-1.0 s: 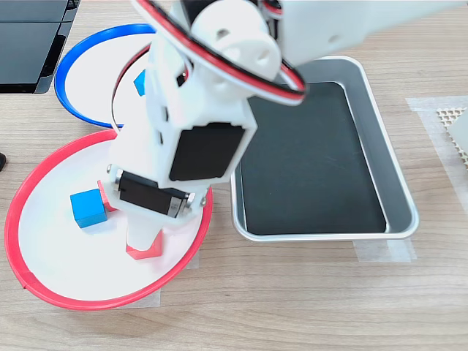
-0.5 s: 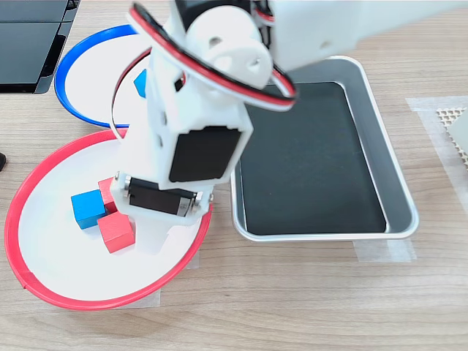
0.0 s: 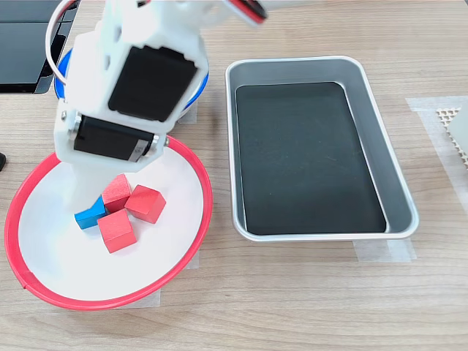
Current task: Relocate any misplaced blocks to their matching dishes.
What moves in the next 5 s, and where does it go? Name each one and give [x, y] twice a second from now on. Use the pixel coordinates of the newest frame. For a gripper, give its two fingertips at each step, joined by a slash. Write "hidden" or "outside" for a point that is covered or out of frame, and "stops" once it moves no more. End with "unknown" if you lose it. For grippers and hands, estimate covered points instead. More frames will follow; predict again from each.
blue cube: [89, 209] [89, 209] [89, 209] [89, 209] [89, 210] [88, 199] [83, 145] [77, 92] [93, 67] [119, 68] [127, 92]
red cube: [117, 232] [117, 232] [117, 232] [118, 232] [124, 230] stops
gripper: [81, 165]/[76, 185] [56, 165]/[54, 187] [72, 189]/[71, 212] [83, 182]/[83, 204] [94, 186]/[94, 207] [91, 192]/[91, 204] [92, 199]/[92, 200] [68, 122]/[68, 123] [96, 39]/[96, 39] [117, 69]/[116, 69] [121, 82]/[118, 87]

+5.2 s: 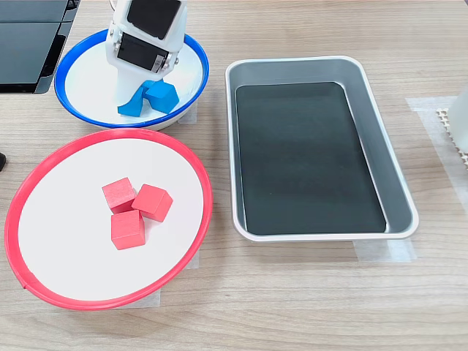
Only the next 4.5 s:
gripper: [122, 83]/[118, 93] [113, 46]/[109, 55] [227, 47]/[227, 47] [274, 63]/[274, 63] [309, 63]/[309, 62] [308, 85]/[308, 84] [307, 103]/[307, 103] stops

